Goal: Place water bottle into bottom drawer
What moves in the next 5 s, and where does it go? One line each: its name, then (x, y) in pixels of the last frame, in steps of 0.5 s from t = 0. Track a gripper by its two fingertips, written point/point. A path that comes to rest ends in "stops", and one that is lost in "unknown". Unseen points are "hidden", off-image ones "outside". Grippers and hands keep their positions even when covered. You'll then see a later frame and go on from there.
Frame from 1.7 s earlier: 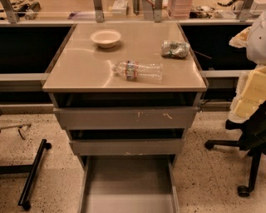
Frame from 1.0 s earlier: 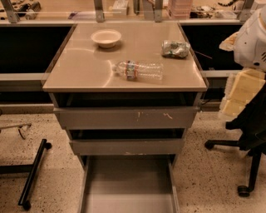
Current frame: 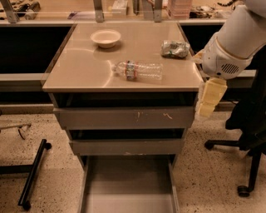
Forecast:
robot gripper with yellow fingers: (201, 118)/(192, 59) (186, 105)/(180, 50) (176, 98)/(172, 47) (169, 93)/(166, 44) (160, 89)/(160, 40) (150, 89)/(150, 44) (140, 88)/(141, 47) (140, 84)/(142, 50) (139, 79)/(140, 58) (140, 76)/(140, 61) (143, 77)/(143, 61)

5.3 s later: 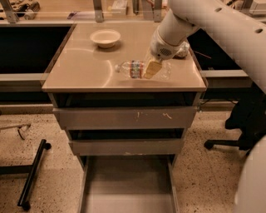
clear plastic water bottle: (144, 70) (146, 79) (141, 96) (141, 103) (138, 126) (137, 134) (136, 142) (133, 162) (133, 168) (132, 166) (132, 165)
robot gripper with yellow fingers: (147, 78)/(146, 61) (147, 87)/(147, 69) (142, 104)/(143, 86) (142, 111)/(142, 94) (139, 134)/(140, 118) (138, 142)/(138, 126) (136, 149)/(137, 134) (133, 170)/(135, 156) (133, 176)/(136, 162) (132, 173)/(135, 159) (131, 172)/(135, 159)

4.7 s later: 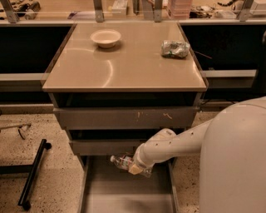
clear plastic water bottle: (132, 166) (132, 165) (136, 166) (140, 166) (141, 170) (140, 176) (140, 182) (139, 187) (137, 191) (136, 192) (135, 190)
robot gripper with yellow fingers: (132, 173)/(135, 159) (131, 172)/(135, 159) (135, 172)/(139, 159) (138, 172)/(143, 160) (139, 175)/(144, 164) (139, 180)/(143, 170) (138, 187)/(143, 176) (138, 192)/(143, 182) (136, 195)/(141, 185) (135, 197)/(140, 186) (134, 195)/(139, 184)

